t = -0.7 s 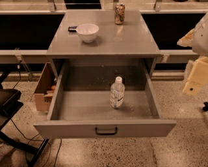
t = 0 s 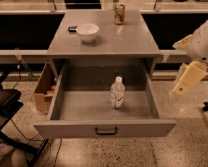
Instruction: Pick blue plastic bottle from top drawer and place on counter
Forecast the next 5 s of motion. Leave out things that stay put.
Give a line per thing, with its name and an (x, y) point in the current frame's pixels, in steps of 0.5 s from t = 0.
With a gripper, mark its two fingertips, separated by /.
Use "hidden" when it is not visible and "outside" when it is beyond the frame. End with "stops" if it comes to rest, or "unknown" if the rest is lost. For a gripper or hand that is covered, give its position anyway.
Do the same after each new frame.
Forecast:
clear plastic water bottle: (117, 93) (117, 93) (117, 93) (117, 93) (117, 93) (117, 93) (117, 93) (117, 93) (117, 93) (117, 91) (115, 80)
robot gripper with yellow fingers: (171, 96)/(173, 46) (152, 103)/(158, 62) (139, 101)/(148, 65) (129, 95)/(142, 62) (120, 89)/(136, 58) (117, 94)/(131, 65) (117, 98)/(130, 71) (116, 100)/(128, 75) (112, 101)/(124, 79) (112, 95)/(119, 83) (110, 84)/(118, 72)

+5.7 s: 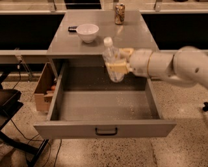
clear plastic water bottle: (113, 61) (116, 30) (122, 5) (130, 2) (142, 6) (143, 14) (141, 19) (139, 22) (138, 23) stops
robot gripper with yellow fingers: (107, 65)/(116, 50) (108, 33)/(119, 21) (113, 3)/(124, 0) (123, 1)/(133, 0) (135, 3)/(146, 0) (136, 13)/(147, 9) (135, 19)/(146, 14) (132, 22)/(144, 18) (132, 23)/(143, 19) (128, 26)/(147, 20) (128, 28)/(154, 19)

